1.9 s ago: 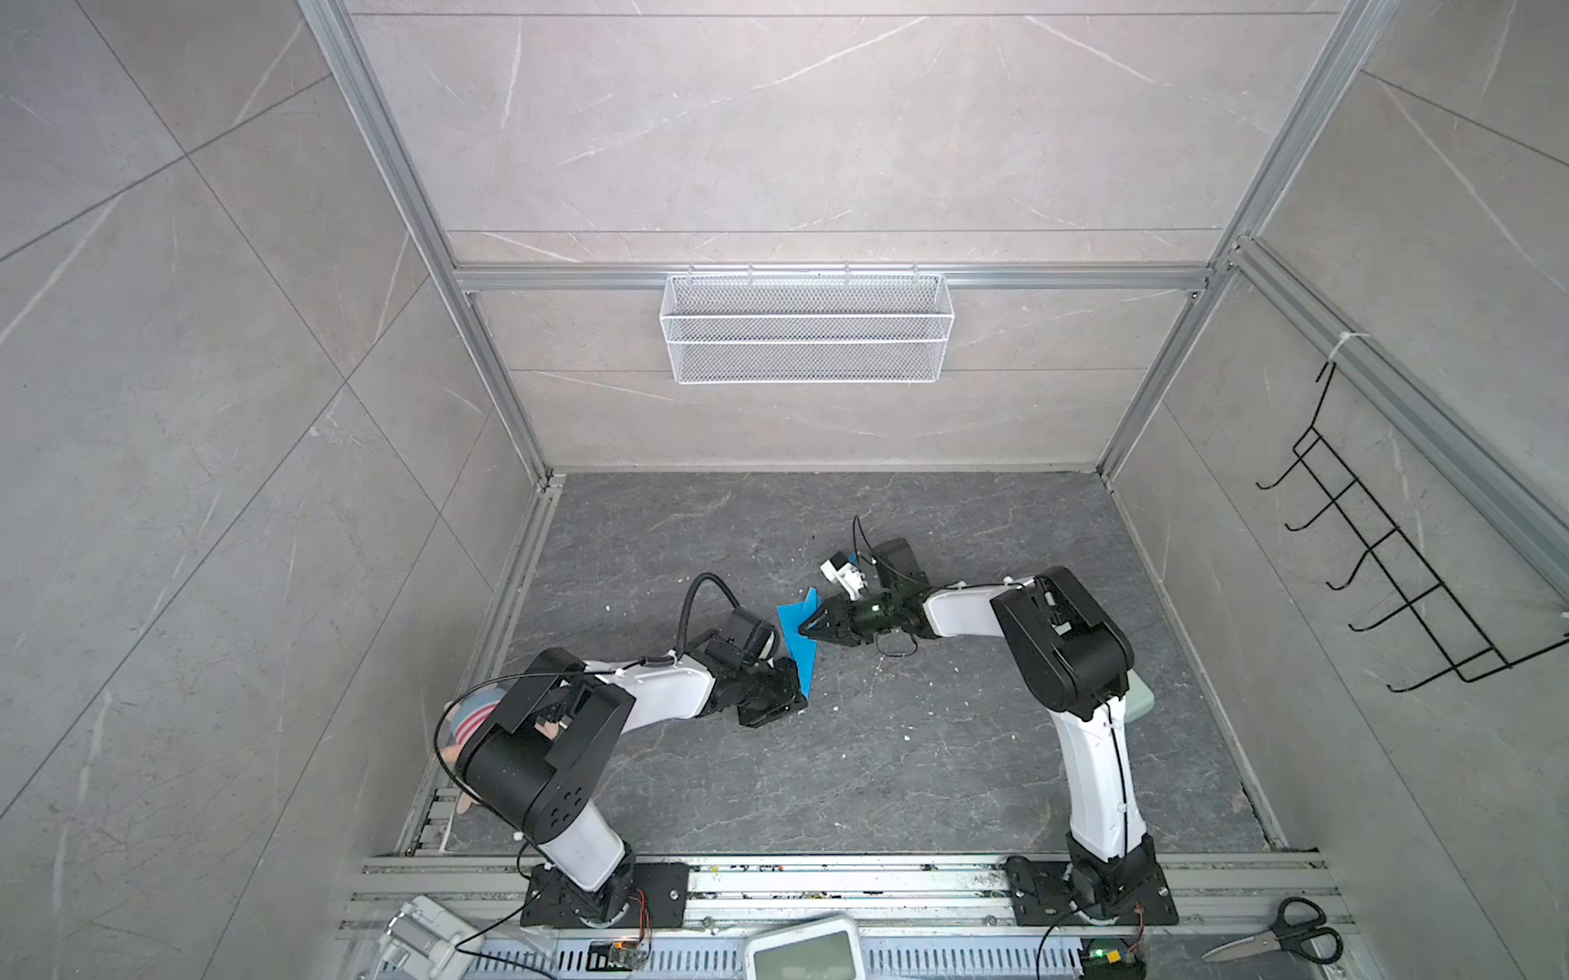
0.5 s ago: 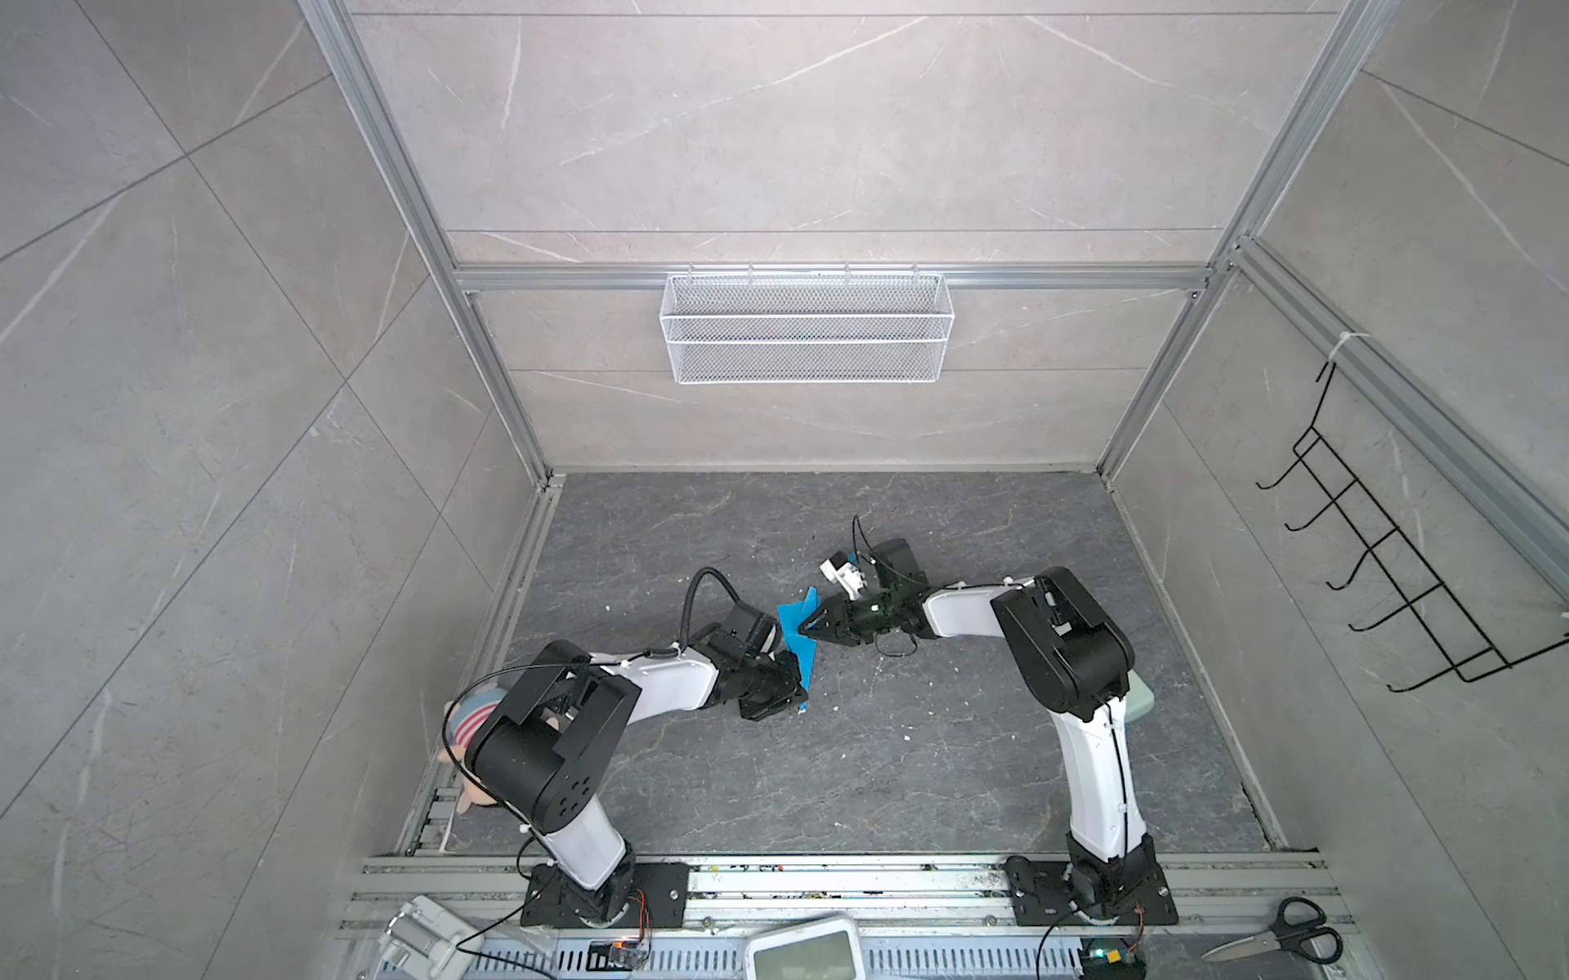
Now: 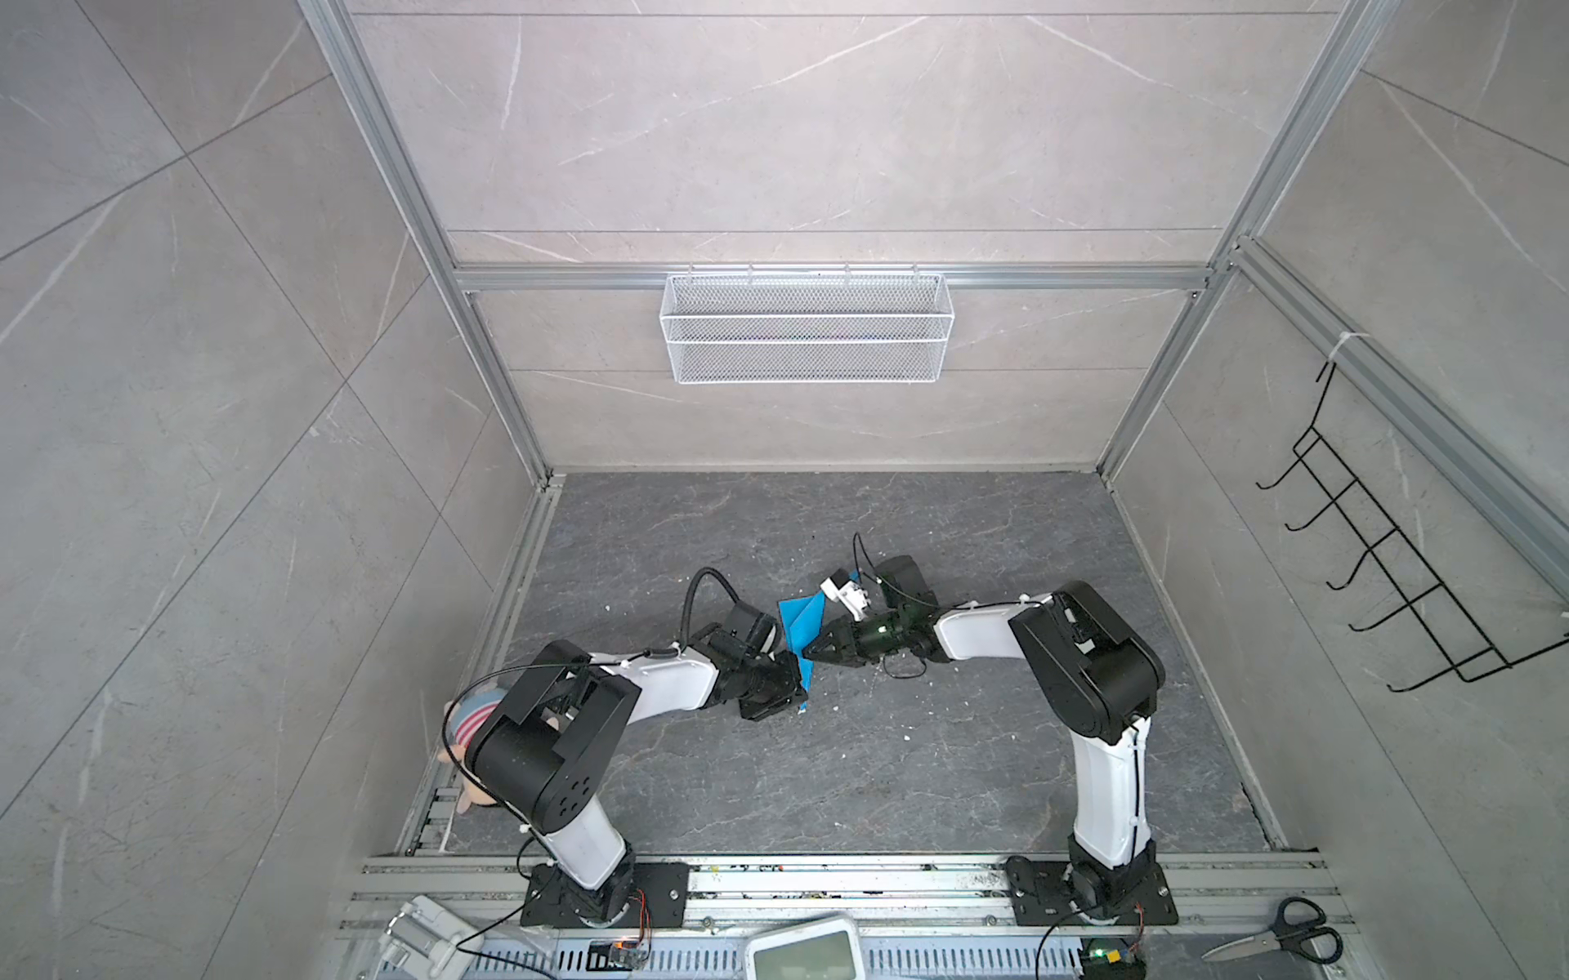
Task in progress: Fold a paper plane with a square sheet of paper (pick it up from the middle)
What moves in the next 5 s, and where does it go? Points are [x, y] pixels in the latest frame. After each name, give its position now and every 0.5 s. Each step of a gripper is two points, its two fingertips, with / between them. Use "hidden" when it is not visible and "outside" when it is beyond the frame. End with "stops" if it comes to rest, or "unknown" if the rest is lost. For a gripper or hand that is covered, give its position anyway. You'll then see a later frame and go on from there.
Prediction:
left gripper: [799, 701]/[804, 693] [799, 696]/[804, 688] [799, 683]/[804, 675] [798, 675]/[803, 667] [797, 676]/[802, 669] [801, 662]/[806, 654] [766, 646]/[771, 632] [743, 646]/[747, 627] [752, 650]/[754, 630] [799, 659]/[801, 638] [816, 659]/[819, 640]
right gripper: [807, 657]/[804, 649] [801, 657]/[798, 649] [799, 656]/[797, 648] [806, 639]/[803, 632] [815, 608]/[813, 601] [831, 587]/[828, 580] [824, 619]/[823, 604] [812, 648]/[812, 629] [815, 654]/[815, 634] [827, 652]/[827, 632] [829, 652]/[829, 632]

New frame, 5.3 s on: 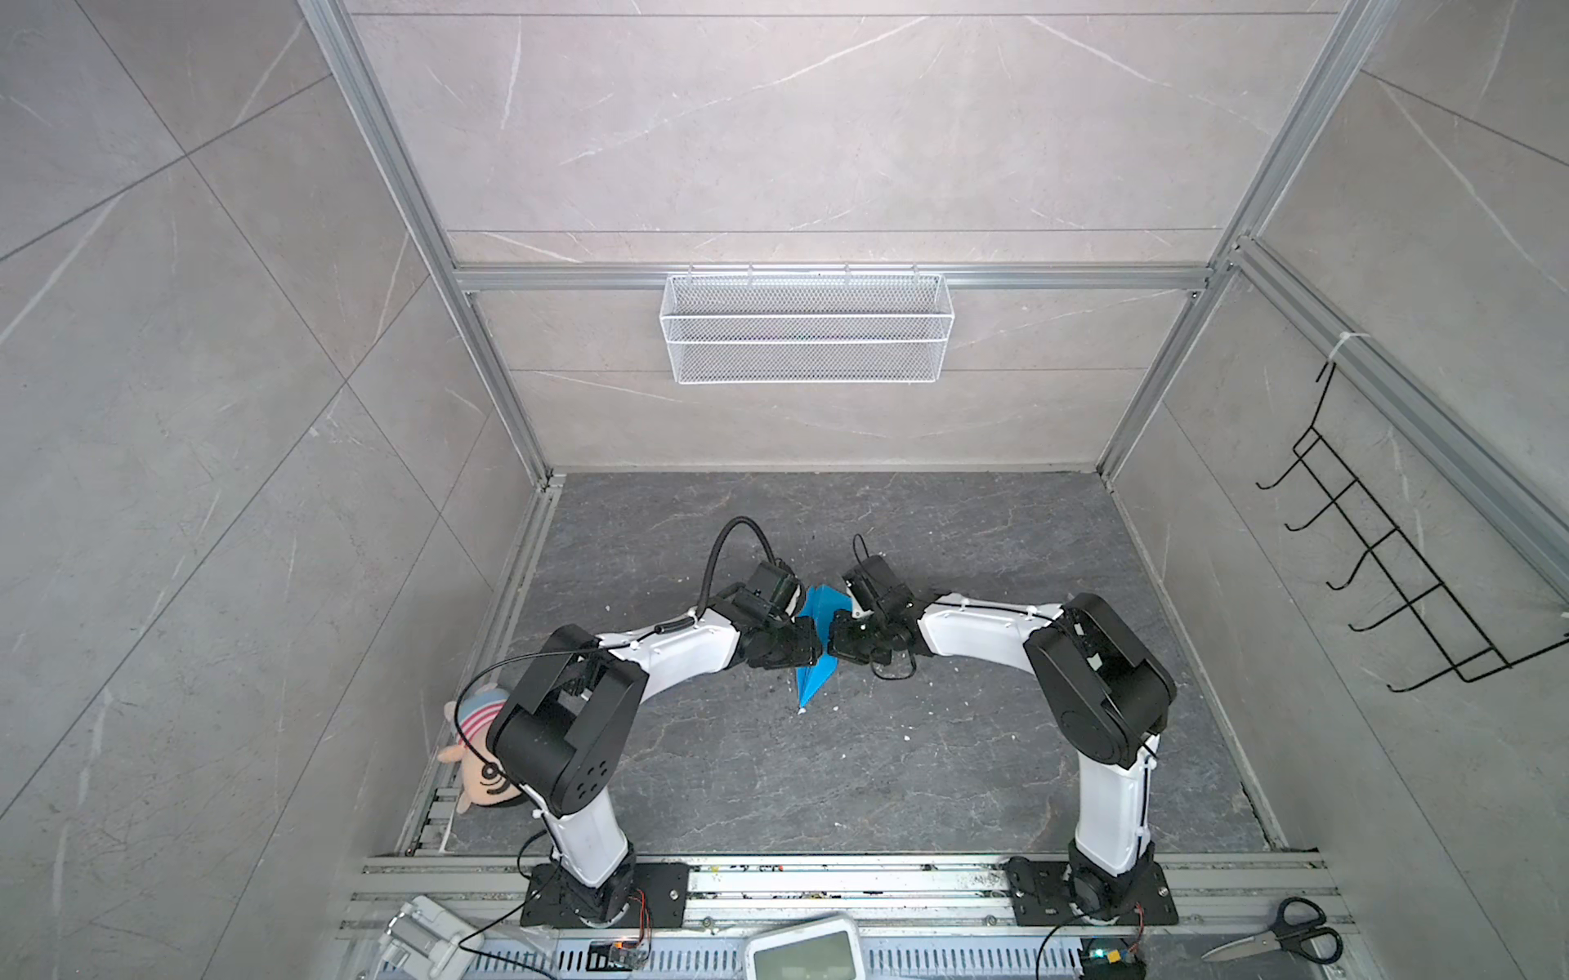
blue folded paper: [819, 642] [819, 642] [812, 643] [790, 647] [772, 639] [778, 629] [806, 574] [814, 559] stops
left gripper: [816, 659]/[819, 642] [818, 669]/[823, 650] [811, 668]/[817, 654] [785, 665]/[797, 663] [767, 659]/[777, 659] [773, 648]/[783, 648] [801, 594]/[811, 594] [809, 581]/[819, 581] [802, 581]/[826, 581] [701, 600]/[696, 578] [650, 684]/[645, 659]
right gripper: [831, 652]/[831, 632] [833, 652]/[833, 632] [838, 644]/[837, 623] [862, 614]/[860, 589] [887, 620]/[890, 593] [890, 618]/[892, 591] [900, 609]/[905, 582] [905, 605]/[910, 578] [924, 593]/[932, 563] [985, 612]/[990, 586] [981, 652]/[983, 622]

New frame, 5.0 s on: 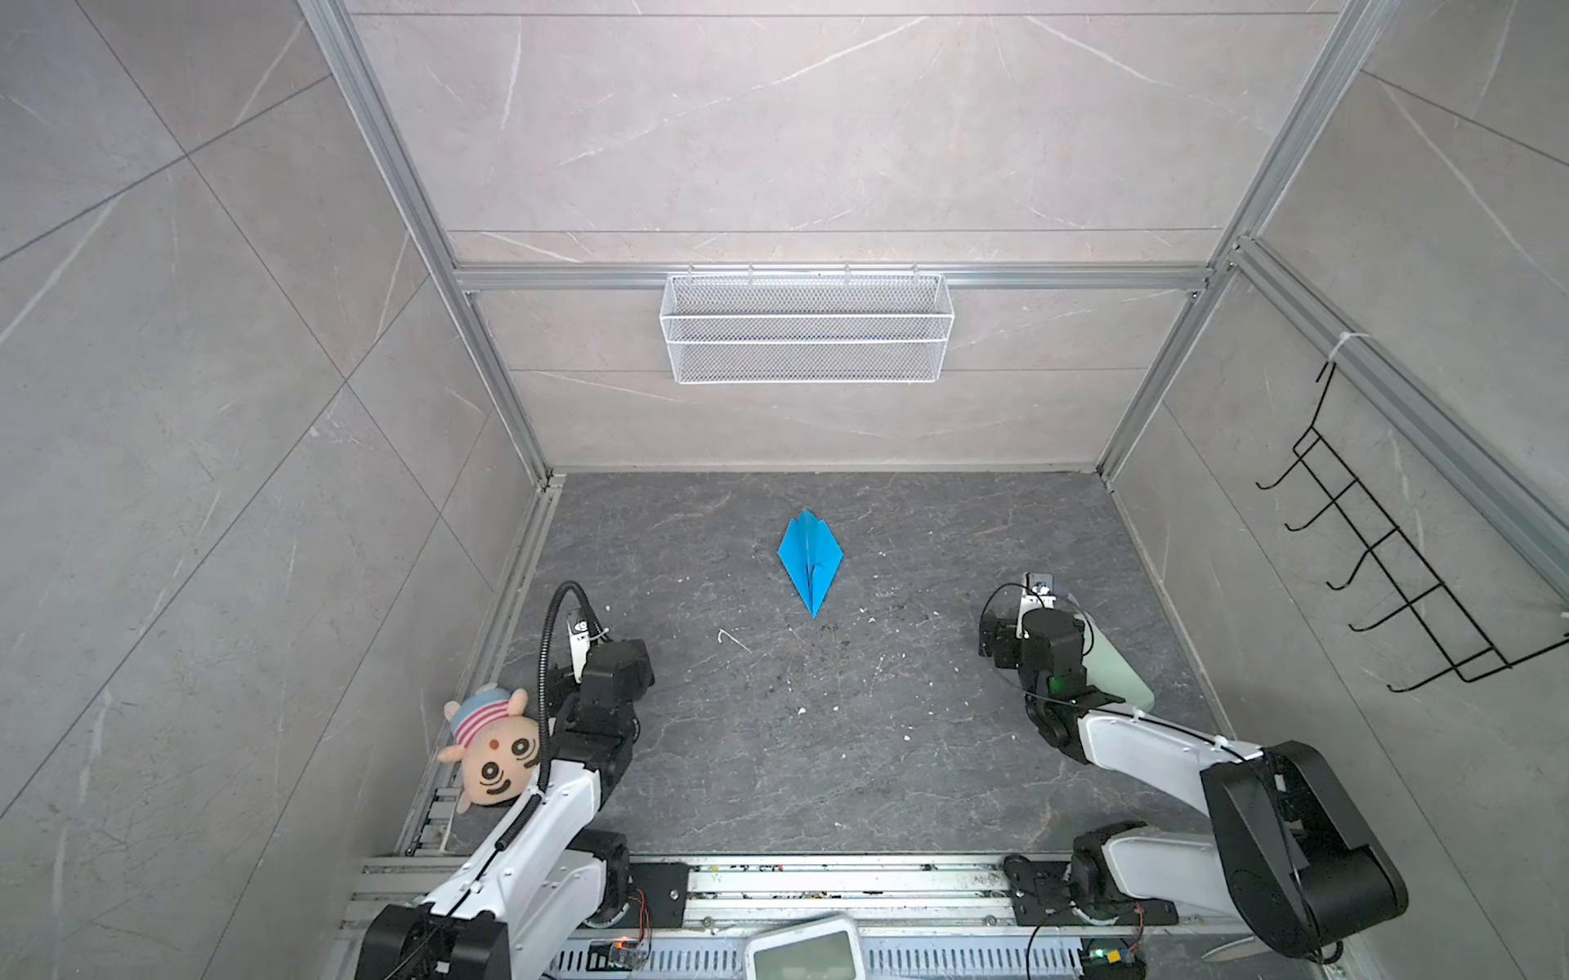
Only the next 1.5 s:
left gripper: [650, 684]/[645, 659] [658, 669]/[656, 639] [662, 652]/[662, 630] [662, 652]/[662, 630]

